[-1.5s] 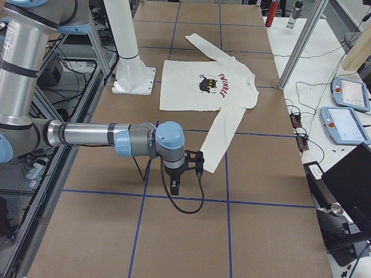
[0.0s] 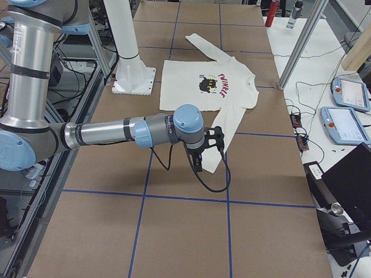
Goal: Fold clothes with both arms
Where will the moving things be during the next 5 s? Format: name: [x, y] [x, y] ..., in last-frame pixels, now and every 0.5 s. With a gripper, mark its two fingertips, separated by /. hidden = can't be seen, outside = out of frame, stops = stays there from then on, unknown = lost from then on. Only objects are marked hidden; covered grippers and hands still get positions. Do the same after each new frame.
cream long-sleeve printed shirt: [213, 92] [213, 92] [213, 92] [213, 92] [213, 92] [213, 91] [213, 91] [213, 91] [212, 89] [211, 86] [209, 84]
robot's right gripper: [197, 147]/[199, 167] [197, 150]/[200, 170] [202, 155]/[204, 174] [211, 158]/[213, 172] [213, 160]/[214, 172] [212, 163]/[213, 175] [213, 165]/[214, 171] [216, 156]/[216, 156] [225, 125]/[225, 125] [236, 84]/[236, 84] [238, 55]/[238, 55]

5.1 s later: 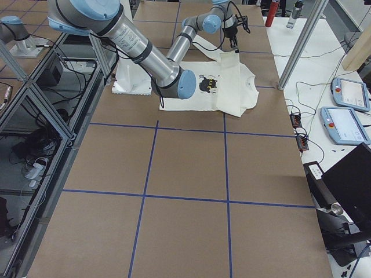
robot's left gripper: outside outside outside outside outside outside/[206, 3] [203, 11]/[197, 15] [196, 25]/[191, 29] [192, 33]/[186, 37] [190, 36]/[185, 40] [188, 38]/[188, 38]
robot's right gripper: [238, 54]/[238, 54] [229, 54]/[229, 55] [226, 48]/[226, 48] [226, 40]/[224, 46] [232, 36]/[230, 44] [239, 49]/[239, 57] [239, 73]/[244, 84] [235, 99]/[243, 112] [231, 107]/[238, 120] stops

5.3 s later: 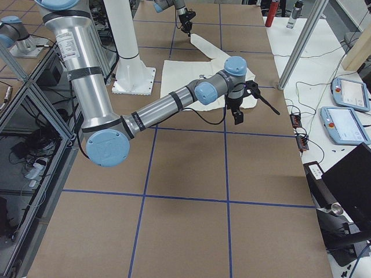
robot's left gripper: [192, 36]/[192, 36] [212, 35]/[212, 35] [228, 43]/[228, 44] [236, 61]/[236, 62] [222, 83]/[222, 83] [220, 89]/[220, 89] [221, 88]/[219, 91] [227, 71]/[222, 77] [225, 45]/[219, 50] [222, 34]/[215, 40] [221, 34]/[214, 39]
robot's right gripper: [229, 111]/[236, 125] [226, 116]/[233, 130] [227, 117]/[233, 132] [228, 118]/[234, 133] [229, 118]/[235, 133] [229, 118]/[235, 133] [229, 117]/[236, 132] [230, 107]/[238, 121] [229, 89]/[235, 100] [224, 75]/[228, 84] [224, 76]/[225, 82]

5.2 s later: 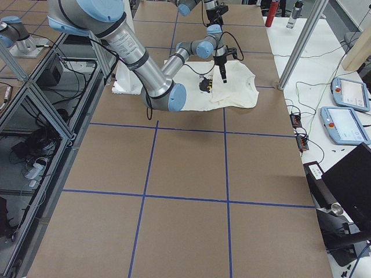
robot's left gripper: [221, 34]/[214, 39] [220, 34]/[213, 39] [220, 34]/[213, 39] [220, 34]/[213, 39] [219, 34]/[213, 39] [219, 33]/[213, 38] [219, 33]/[213, 38] [217, 33]/[212, 38] [202, 41]/[200, 44] [183, 53]/[183, 55] [171, 57]/[172, 59]
robot's right gripper: [225, 79]/[226, 84] [227, 88]/[227, 91] [226, 90]/[227, 93] [228, 94]/[228, 94] [230, 96]/[230, 96] [233, 98]/[233, 98] [234, 96]/[236, 98] [229, 86]/[233, 95] [204, 84]/[203, 96] [179, 84]/[175, 97] [173, 88]/[169, 102]

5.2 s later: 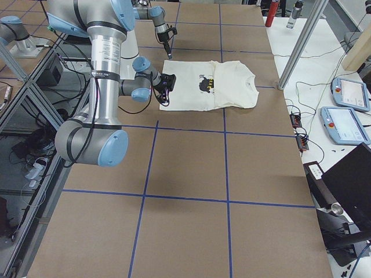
robot's right gripper: [173, 89]/[169, 102] [173, 89]/[169, 102] [172, 88]/[169, 102] [172, 88]/[168, 101] [172, 88]/[169, 101] [172, 88]/[168, 102] [168, 95]/[163, 106] [163, 100]/[159, 109] [162, 104]/[159, 110] [162, 106]/[159, 112] [161, 108]/[159, 112]

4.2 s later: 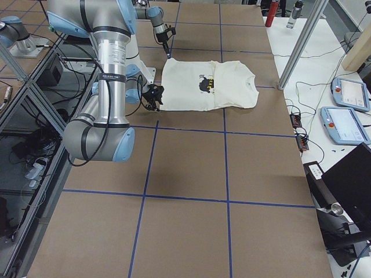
cream long-sleeve printed shirt: [208, 85] [208, 85] [208, 85] [208, 85] [200, 82] [198, 80] [201, 80] [207, 82] [209, 83] stops
robot's left gripper: [170, 59]/[170, 59] [170, 58]/[170, 59] [170, 58]/[170, 58] [169, 58]/[169, 58] [165, 50]/[165, 50] [158, 33]/[158, 33] [174, 30]/[174, 30] [199, 33]/[199, 33] [214, 41]/[214, 41] [222, 54]/[222, 54] [223, 57]/[223, 57]
robot's right gripper: [162, 105]/[159, 111] [162, 107]/[159, 112] [161, 108]/[160, 110] [161, 108]/[161, 108] [157, 95]/[157, 95] [150, 80]/[150, 80] [168, 71]/[168, 71] [198, 76]/[198, 76] [218, 87]/[218, 87] [227, 97]/[227, 97] [227, 102]/[227, 103]

